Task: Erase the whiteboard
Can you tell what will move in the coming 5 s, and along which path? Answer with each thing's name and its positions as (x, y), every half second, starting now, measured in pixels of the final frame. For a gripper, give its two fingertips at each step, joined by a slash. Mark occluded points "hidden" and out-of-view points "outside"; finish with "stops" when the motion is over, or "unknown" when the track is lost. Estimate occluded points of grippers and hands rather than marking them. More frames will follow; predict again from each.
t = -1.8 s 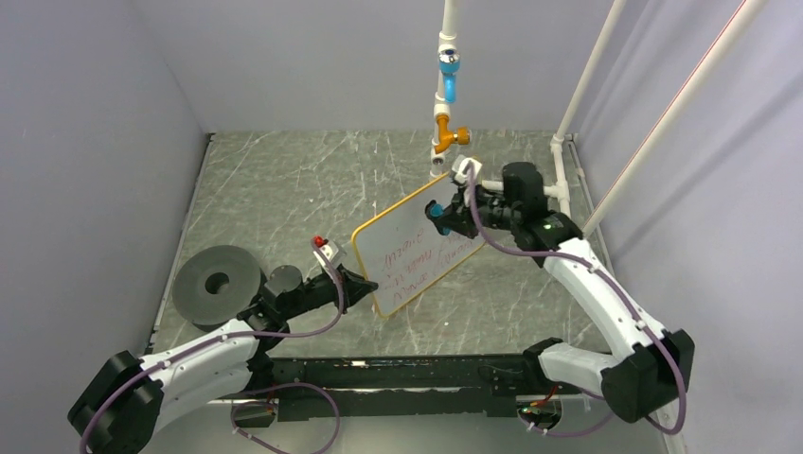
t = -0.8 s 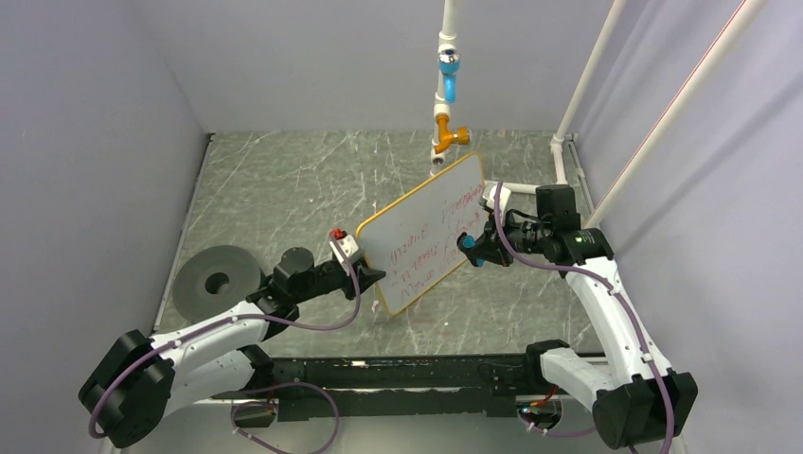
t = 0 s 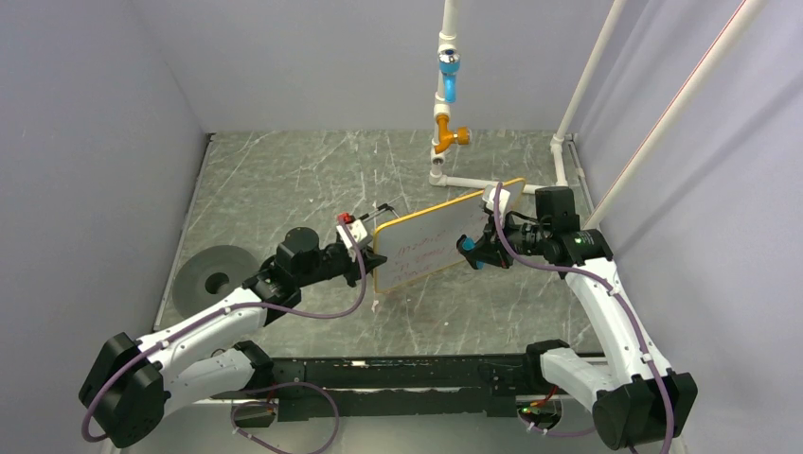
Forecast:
yellow-framed whiteboard: (448, 236) (439, 234) (431, 233) (431, 240) (426, 252) stops
blue and black eraser: (469, 252) (469, 254) (469, 256) (467, 260) (438, 275) (403, 283) (388, 286) stops
robot's left gripper: (384, 255)/(386, 257) (391, 237)/(395, 245) (401, 228)/(406, 237) (415, 220)/(421, 227) (415, 240)/(415, 241) (407, 231)/(407, 231) stops
robot's right gripper: (469, 253)/(470, 251) (469, 255)/(470, 254) (469, 257)/(470, 255) (467, 260)/(468, 258) (447, 283)/(447, 280) (397, 280)/(396, 277) (400, 260)/(400, 258) (397, 276)/(397, 274) (392, 286)/(392, 284) (394, 272)/(394, 270) (402, 262)/(403, 260)

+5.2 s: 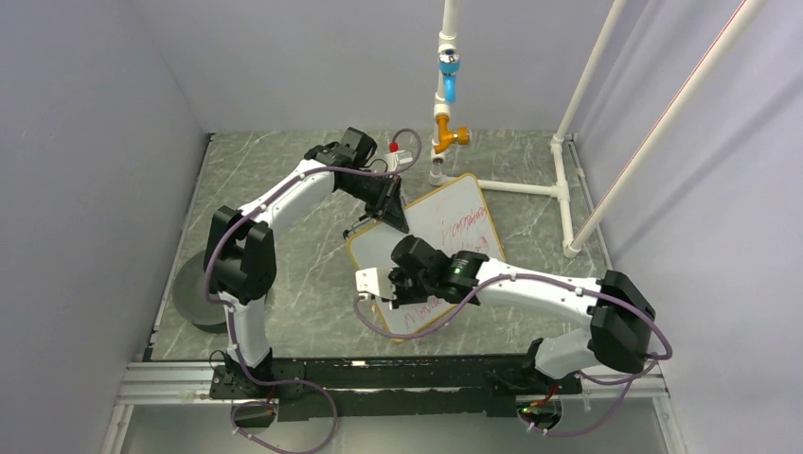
blue and black eraser: (394, 292) (408, 271) (409, 271) (409, 272) (405, 271) (404, 278) (416, 262) (406, 266) (384, 275) (396, 272) (390, 260)
robot's right gripper: (398, 290)/(398, 288) (408, 271)/(408, 269) (410, 252)/(410, 250) (400, 266)/(400, 264) (406, 274)/(406, 272) (416, 267)/(417, 265) (415, 242)/(416, 240) (384, 270)/(384, 268) (404, 274)/(404, 272) (405, 239)/(405, 237) (394, 261)/(394, 259)

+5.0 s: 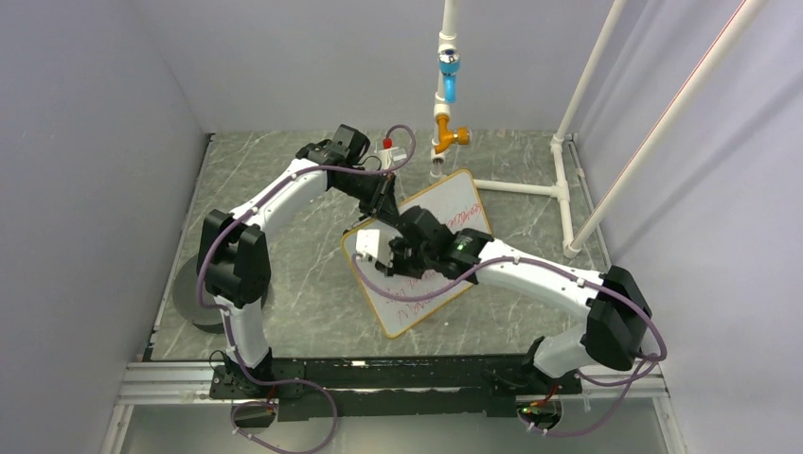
blue and black eraser: (389, 260) (418, 260) (422, 234) (414, 245) (417, 235) (416, 247) (434, 215) (410, 248) (426, 263) (443, 241) (442, 217)
robot's right gripper: (394, 265)/(394, 263) (419, 269)/(419, 267) (427, 240)/(428, 238) (422, 247)/(422, 245) (416, 264)/(416, 262) (437, 246)/(438, 244) (438, 220)/(439, 218) (416, 256)/(416, 254) (431, 266)/(432, 264) (449, 236)/(450, 234) (438, 227)/(439, 225)

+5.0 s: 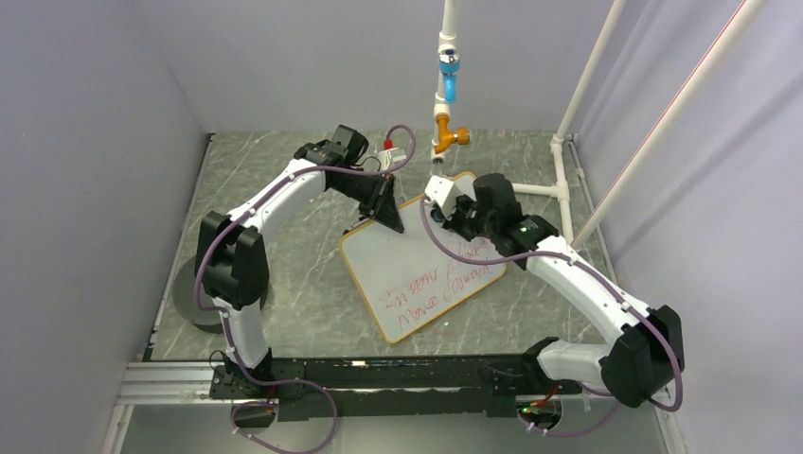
yellow-framed whiteboard: (423, 257) (420, 257) (422, 260) (423, 263) (419, 255) (415, 252) (409, 261) (400, 265) (398, 257) stops
blue and black eraser: (442, 214) (424, 251) (429, 256) (429, 267) (444, 239) (443, 226) (443, 234) (434, 223) (405, 244) (403, 236) (407, 232)
robot's left gripper: (403, 229)/(403, 229) (403, 230)/(404, 231) (405, 233)/(405, 233) (406, 236)/(406, 236) (403, 231)/(404, 232) (402, 232)/(403, 233) (393, 244)/(393, 245) (380, 253)/(381, 253) stops
robot's right gripper: (445, 221)/(445, 219) (429, 255)/(429, 253) (447, 255)/(447, 253) (451, 239)/(452, 237) (452, 229)/(453, 227) (433, 244)/(434, 242) (440, 235)/(442, 234) (431, 224)/(432, 223) (403, 246)/(404, 246) (413, 229)/(414, 229) (412, 212)/(414, 212)

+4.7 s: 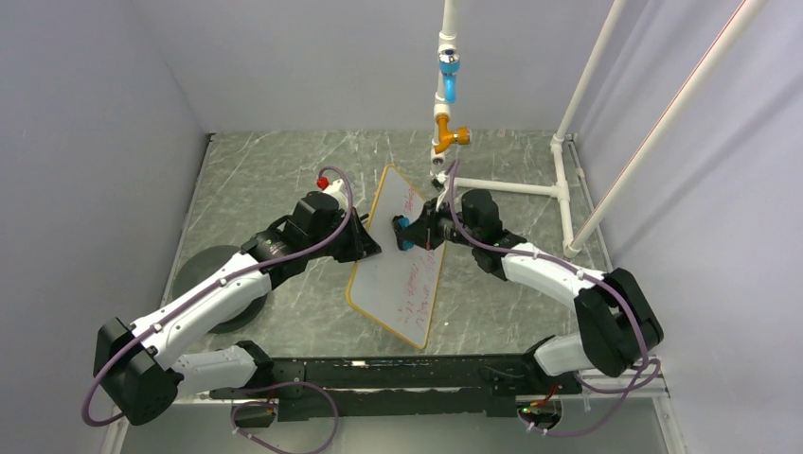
blue and black eraser: (401, 232) (411, 233) (420, 233) (425, 220) (416, 217) (413, 230) (423, 225) (419, 212) (412, 221) (424, 234) (435, 221)
robot's right gripper: (399, 233)/(401, 232) (418, 231)/(419, 231) (415, 213)/(416, 213) (405, 228)/(406, 228) (420, 238)/(421, 238) (421, 218)/(422, 217) (406, 211)/(407, 211) (406, 231)/(407, 231) (426, 229)/(427, 229) (426, 210)/(427, 210) (415, 226)/(416, 225)

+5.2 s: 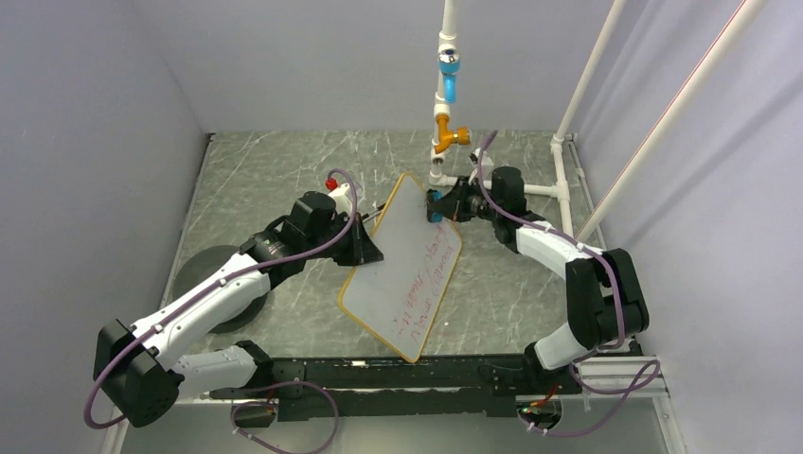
blue and black eraser: (434, 207) (417, 211) (421, 224) (426, 216) (431, 202) (438, 203) (446, 212) (449, 224) (451, 215) (450, 207) (458, 228)
robot's right gripper: (430, 207)/(431, 207) (414, 214)/(415, 214) (425, 231)/(426, 230) (439, 214)/(441, 213) (429, 202)/(431, 202) (446, 217)/(447, 217) (444, 211)/(445, 211) (439, 206)/(441, 206) (450, 228)/(452, 227) (448, 211)/(449, 210) (451, 210)/(452, 209)

